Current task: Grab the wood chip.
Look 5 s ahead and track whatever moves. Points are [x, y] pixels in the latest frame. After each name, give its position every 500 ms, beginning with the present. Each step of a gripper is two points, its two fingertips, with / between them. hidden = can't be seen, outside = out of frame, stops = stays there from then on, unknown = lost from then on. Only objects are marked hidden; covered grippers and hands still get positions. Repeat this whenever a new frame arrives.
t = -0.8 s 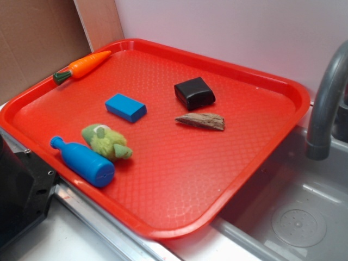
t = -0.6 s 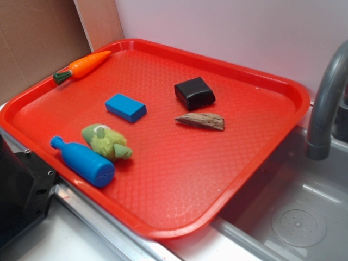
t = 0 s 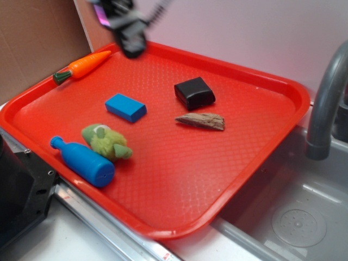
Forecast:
brown wood chip: [202, 121] [202, 121] [202, 121] [202, 121] [202, 121] [192, 126] [187, 128] [187, 128] [189, 124] hidden hidden
black box: [195, 94] [195, 94] [195, 94] [195, 94] [196, 93] hidden [195, 94] [201, 91] [208, 88] stops
robot's right gripper: [117, 27]/[136, 45] [153, 40]/[168, 63] [182, 59]/[190, 93] [213, 89]/[215, 119] [226, 107]/[220, 137] [216, 122]/[205, 153] [191, 119]/[182, 149] [184, 122]/[173, 151] [202, 123]/[197, 142] [182, 107]/[181, 122] [125, 20]/[139, 30]

